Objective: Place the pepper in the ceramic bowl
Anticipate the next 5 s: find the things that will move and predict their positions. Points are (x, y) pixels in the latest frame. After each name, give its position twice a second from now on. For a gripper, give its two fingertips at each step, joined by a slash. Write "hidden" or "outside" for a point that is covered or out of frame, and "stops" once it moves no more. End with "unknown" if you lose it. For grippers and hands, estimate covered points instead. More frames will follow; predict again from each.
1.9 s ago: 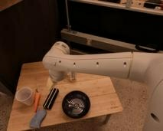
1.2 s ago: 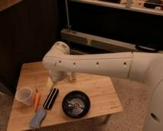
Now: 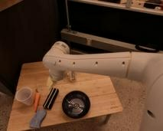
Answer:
translucent plastic cup: (25, 96) (25, 96) (25, 96) (25, 96) (25, 96) (23, 97) (21, 99) (21, 101) (22, 103) stops
robot's right gripper: (67, 78)/(49, 89) (58, 75)/(41, 84) (52, 78)/(35, 84) (51, 81)/(34, 87) (49, 86)/(32, 92) (47, 89)/(32, 94) (49, 89)/(31, 94) (48, 89)/(31, 93) (49, 89)/(31, 93) (47, 89)/(30, 95) (47, 90)/(30, 96)

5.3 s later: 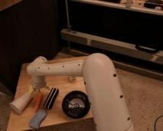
orange carrot-shaped pepper: (38, 101) (38, 101) (38, 101) (38, 101) (38, 101) (38, 101) (38, 101) (38, 101) (38, 102) (39, 101) (41, 98)
robot's right gripper: (47, 90)/(29, 97) (46, 90)/(29, 98) (46, 91)/(29, 99) (44, 93)/(31, 99) (43, 94)/(31, 100) (44, 94)/(31, 100) (44, 95)/(31, 101) (44, 95)/(31, 101) (43, 96)/(32, 101) (41, 97)/(34, 100) (43, 94)/(35, 98)

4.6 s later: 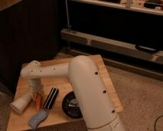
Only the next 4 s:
orange carrot-shaped pepper: (39, 101) (42, 97) (50, 86) (62, 87) (69, 95) (73, 104) (75, 109) (77, 112) (80, 110)
robot's right gripper: (41, 97)/(34, 100) (44, 92)/(36, 96) (52, 82)/(45, 85) (64, 81)/(56, 84) (71, 88)/(64, 91) (75, 97)/(68, 100) (77, 102)/(70, 105) (83, 103)/(68, 109) (81, 96)/(64, 102)

